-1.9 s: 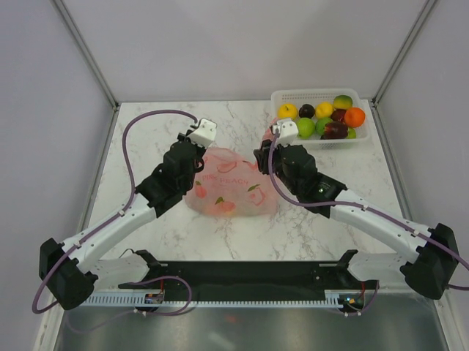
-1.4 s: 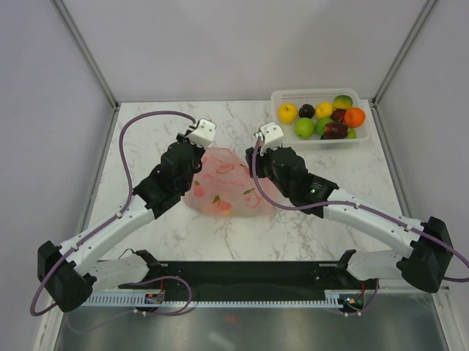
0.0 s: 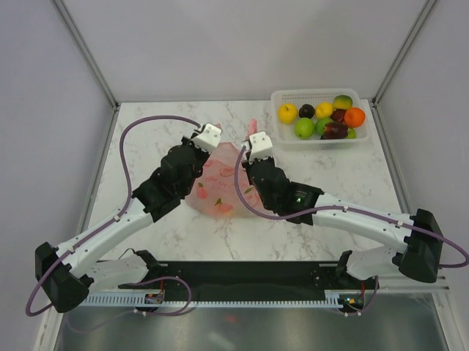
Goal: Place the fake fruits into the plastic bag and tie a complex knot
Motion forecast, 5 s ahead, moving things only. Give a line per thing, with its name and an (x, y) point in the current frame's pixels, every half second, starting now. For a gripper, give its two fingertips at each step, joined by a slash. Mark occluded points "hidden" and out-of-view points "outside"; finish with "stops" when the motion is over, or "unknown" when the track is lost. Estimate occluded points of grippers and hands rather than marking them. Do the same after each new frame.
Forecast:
pink peach-print plastic bag: (229, 180) (238, 182) (242, 181) (244, 179) (244, 178) (246, 178) (246, 179) (246, 180) (246, 180) (250, 183) (251, 188)
robot's left gripper: (197, 139)/(197, 139) (207, 144)/(207, 144) (199, 140)/(213, 151) (193, 152)/(216, 174) (176, 153)/(200, 168) (184, 149)/(205, 163) (196, 136)/(214, 154) (203, 131)/(217, 149) (222, 150)/(222, 150) (242, 154)/(242, 154) (239, 156)/(239, 156)
robot's right gripper: (253, 157)/(253, 157) (259, 148)/(259, 148) (260, 150)/(260, 150) (264, 150)/(264, 150) (268, 148)/(268, 148) (270, 148)/(270, 148) (270, 149)/(270, 149) (270, 150)/(270, 150) (269, 151)/(269, 151) (263, 153)/(263, 153) (261, 159)/(261, 159)

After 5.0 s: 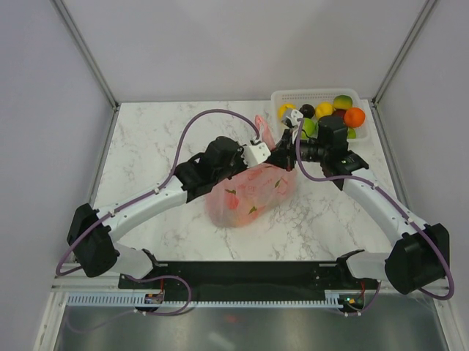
pink peach-print plastic bag: (251, 188) (251, 190) (253, 191) (255, 193) (254, 191) (250, 184) (241, 175) (223, 159) (221, 163) (221, 166) (221, 168)
robot's left gripper: (239, 156)/(239, 156) (241, 157)/(241, 157) (247, 163)/(247, 163) (254, 170)/(254, 170) (249, 161)/(249, 161) (237, 152)/(237, 152) (214, 141)/(214, 141) (198, 133)/(198, 133) (195, 134)/(195, 134) (200, 137)/(200, 137) (203, 139)/(203, 139)
robot's right gripper: (261, 159)/(261, 159) (260, 168)/(265, 154) (261, 172)/(268, 155) (263, 177)/(271, 159) (266, 178)/(273, 162) (269, 169)/(273, 162) (249, 150)/(249, 150) (232, 126)/(232, 126) (228, 136)/(228, 136) (230, 141)/(240, 135) (234, 138)/(244, 130)

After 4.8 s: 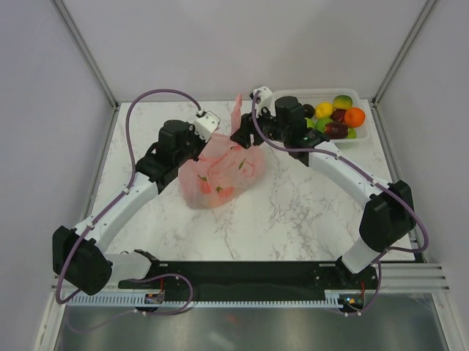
robot's left gripper: (201, 138)/(201, 138) (208, 141)/(208, 141) (213, 142)/(213, 142) (218, 144)/(218, 144) (223, 143)/(223, 143) (224, 143)/(224, 143) (225, 141)/(225, 141) (229, 144)/(229, 144) (230, 147)/(230, 147) (230, 149)/(230, 149) (226, 146)/(226, 146)
robot's right gripper: (232, 138)/(243, 130) (232, 145)/(241, 134) (235, 140)/(239, 133) (235, 139)/(238, 135) (239, 139)/(242, 135) (240, 146)/(245, 135) (242, 154)/(247, 140) (243, 154)/(248, 139) (242, 150)/(246, 136) (237, 145)/(239, 136) (233, 140)/(233, 140)

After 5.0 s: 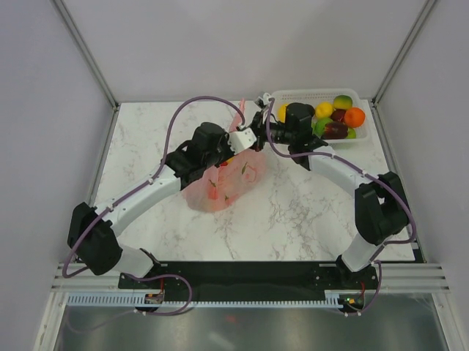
robot's left gripper: (226, 146)/(226, 146) (218, 137)/(225, 147) (222, 134)/(234, 150) (234, 139)/(243, 153) (245, 149)/(245, 149) (246, 152)/(246, 152) (244, 153)/(244, 153) (242, 153)/(242, 153) (241, 154)/(241, 154) (241, 154)/(241, 154) (245, 156)/(245, 156)
robot's right gripper: (233, 140)/(233, 140) (244, 145)/(244, 145) (251, 142)/(251, 142) (252, 147)/(252, 147) (250, 149)/(250, 149) (247, 153)/(250, 150) (242, 162)/(254, 146) (242, 152)/(253, 138) (243, 148)/(254, 135) (244, 142)/(256, 130) (245, 140)/(257, 130)

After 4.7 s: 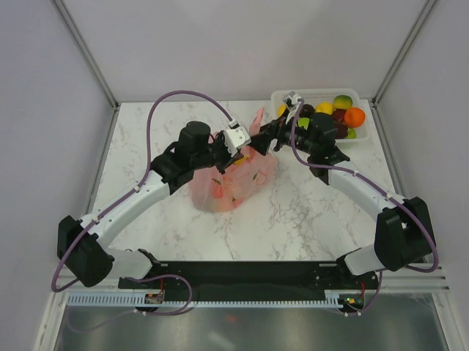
robot's left gripper: (243, 155)/(243, 155) (245, 156)/(245, 156) (249, 167)/(249, 167) (253, 172)/(253, 172) (252, 170)/(252, 170) (249, 166)/(249, 166) (247, 160)/(247, 160) (233, 143)/(238, 151) (222, 134)/(236, 158) (222, 126)/(236, 151) (235, 137)/(236, 137)
robot's right gripper: (245, 140)/(257, 130) (249, 135)/(261, 127) (252, 132)/(265, 126) (251, 135)/(263, 128) (250, 147)/(259, 136) (246, 155)/(254, 145) (250, 150)/(250, 150) (250, 143)/(250, 143) stops

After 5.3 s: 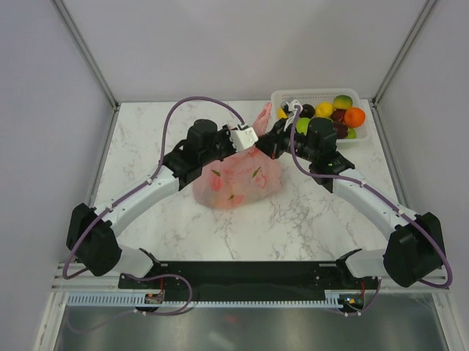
robot's left gripper: (236, 138)/(236, 138) (239, 141)/(239, 141) (240, 141)/(240, 141) (244, 145)/(244, 145) (246, 146)/(246, 146) (242, 143)/(242, 143) (238, 141)/(238, 141) (237, 140)/(237, 140) (240, 145)/(240, 145) (242, 148)/(242, 148) (243, 149)/(243, 149)
robot's right gripper: (251, 142)/(251, 142) (249, 142)/(257, 135) (248, 153)/(257, 141) (249, 151)/(261, 140) (258, 145)/(258, 145) (256, 149)/(264, 143) (265, 148)/(272, 143) (265, 148)/(265, 148) (260, 140)/(260, 140) (257, 143)/(258, 142) (258, 142)/(263, 139)

